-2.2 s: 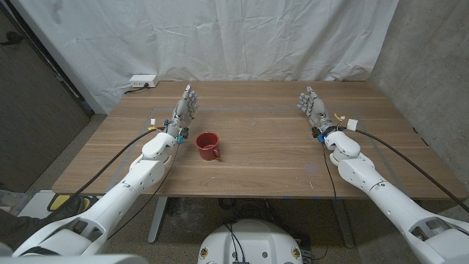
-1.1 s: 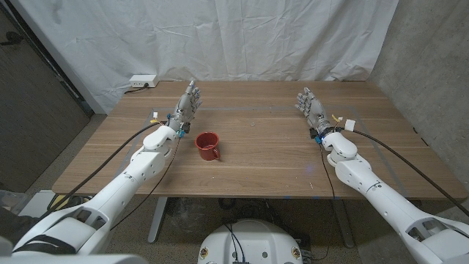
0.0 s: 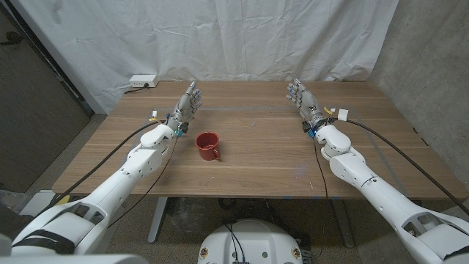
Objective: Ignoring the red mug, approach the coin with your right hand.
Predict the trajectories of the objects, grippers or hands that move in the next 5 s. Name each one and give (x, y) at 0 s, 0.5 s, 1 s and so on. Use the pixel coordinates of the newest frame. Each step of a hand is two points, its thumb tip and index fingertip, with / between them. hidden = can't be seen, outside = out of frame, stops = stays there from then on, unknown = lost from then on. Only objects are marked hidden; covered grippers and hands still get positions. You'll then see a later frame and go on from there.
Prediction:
right robot hand: (296, 80)/(289, 86) (293, 77)/(287, 82) (290, 75)/(284, 79) (287, 73)/(280, 76) (283, 71)/(277, 74) (278, 70)/(274, 72) (273, 70)/(270, 72) (266, 71)/(267, 71) (259, 73)/(262, 70) (254, 75)/(257, 72) (249, 78)/(253, 74)

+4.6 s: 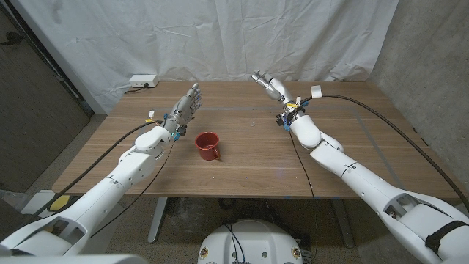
right robot hand: (253, 76)/(256, 72) (249, 79)/(252, 74) (246, 81)/(250, 76) (243, 83)/(249, 77) (240, 86)/(246, 79) (236, 89)/(244, 80) (234, 93)/(241, 82) (233, 95)/(240, 84) (231, 99)/(238, 87) (228, 103)/(235, 90) (226, 107)/(234, 93)

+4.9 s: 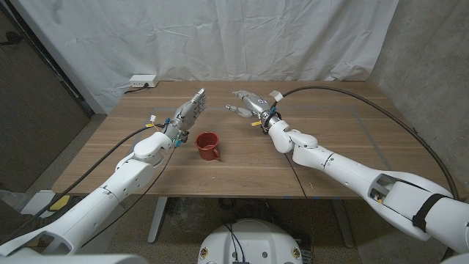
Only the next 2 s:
right robot hand: (226, 106)/(234, 92) (226, 110)/(233, 97) (225, 114)/(233, 100) (226, 118)/(234, 104) (226, 120)/(234, 106)

